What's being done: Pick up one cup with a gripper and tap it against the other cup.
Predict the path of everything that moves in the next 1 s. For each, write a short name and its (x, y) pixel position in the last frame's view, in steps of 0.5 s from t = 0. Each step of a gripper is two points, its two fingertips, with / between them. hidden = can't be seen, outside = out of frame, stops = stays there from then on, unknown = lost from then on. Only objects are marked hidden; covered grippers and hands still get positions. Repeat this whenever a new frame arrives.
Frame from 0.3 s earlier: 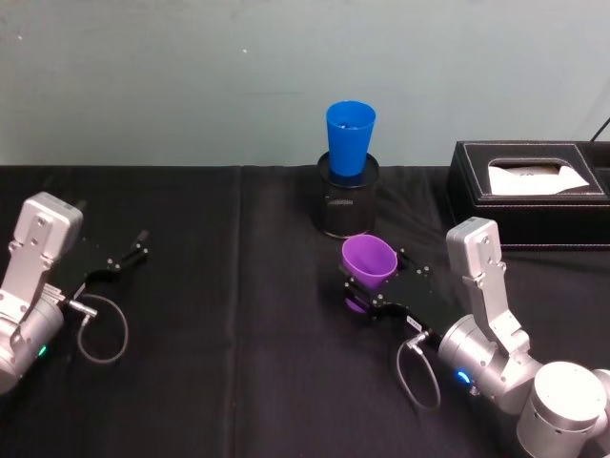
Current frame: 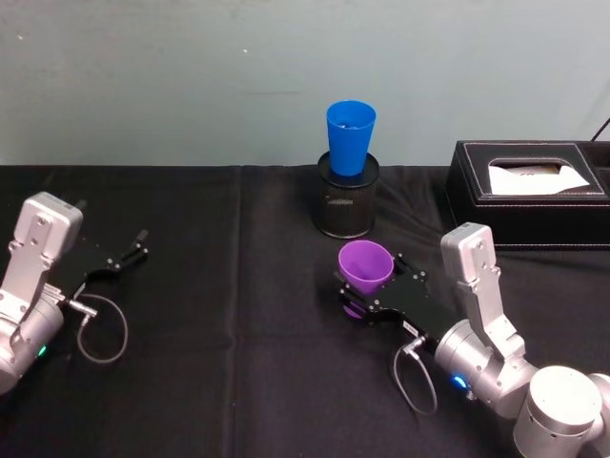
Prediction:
robot's right gripper: (338, 277)/(373, 255) (347, 250)/(397, 222) (429, 207)/(489, 191)

